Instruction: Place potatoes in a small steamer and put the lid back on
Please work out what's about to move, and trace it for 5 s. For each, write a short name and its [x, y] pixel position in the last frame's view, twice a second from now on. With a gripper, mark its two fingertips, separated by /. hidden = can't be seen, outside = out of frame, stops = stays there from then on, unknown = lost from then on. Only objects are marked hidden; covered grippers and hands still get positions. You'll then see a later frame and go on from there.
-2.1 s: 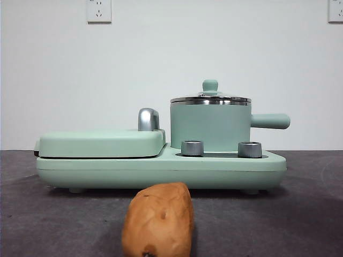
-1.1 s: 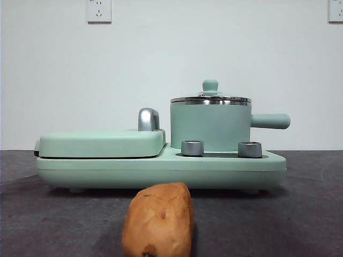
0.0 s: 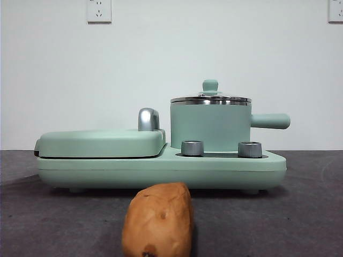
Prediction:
glass lid with green knob: [211, 94] [211, 94] [211, 94] [211, 94] [211, 94] [211, 94] [211, 94] [210, 94] [200, 71] [162, 31] [113, 20]
left gripper: outside outside [100, 32]/[133, 5] [153, 55]/[190, 29] [184, 75]/[220, 63] [202, 90]/[238, 83] [204, 89]/[222, 87] [203, 89]/[219, 87] [193, 65]/[208, 62] [155, 22]/[170, 18] [108, 10]/[123, 8]

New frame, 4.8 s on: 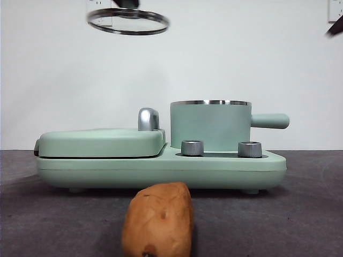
orange-brown potato: [159, 222] [159, 222] [159, 222] [159, 222] [159, 226] [162, 190] [175, 109] [198, 72] [214, 94] [213, 111] hidden
glass lid with green knob: [128, 20] [95, 20] [86, 20] stops
left gripper: [122, 10]/[137, 8] [91, 10]/[105, 9] [81, 10]/[96, 10] stops
right gripper: [281, 0]/[326, 35] [189, 84]/[260, 116] [137, 146]/[222, 165] [122, 193]/[214, 193] [125, 215]/[198, 210] [132, 186]/[186, 181] [154, 104]/[192, 104] [187, 68]/[209, 71] [203, 93]/[223, 94] [202, 108]/[219, 109] [200, 110]/[225, 111]

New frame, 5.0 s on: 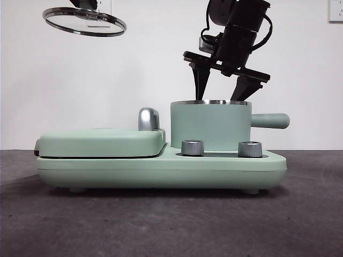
glass lid with green knob: [85, 20] [88, 20] [110, 18] [154, 37] [191, 63] [203, 82] [209, 90] [210, 92] stops
left gripper: [80, 10]/[95, 10] [84, 10]/[100, 9] [105, 7]/[120, 7] [148, 24]/[164, 24] [184, 53]/[200, 51] [196, 75]/[211, 73] [202, 84]/[217, 82] [203, 87]/[219, 86] [203, 90]/[219, 88] [180, 70]/[215, 62] outside
right gripper: [200, 110]/[225, 111] [210, 54]/[243, 64] outside outside outside outside outside outside outside outside outside

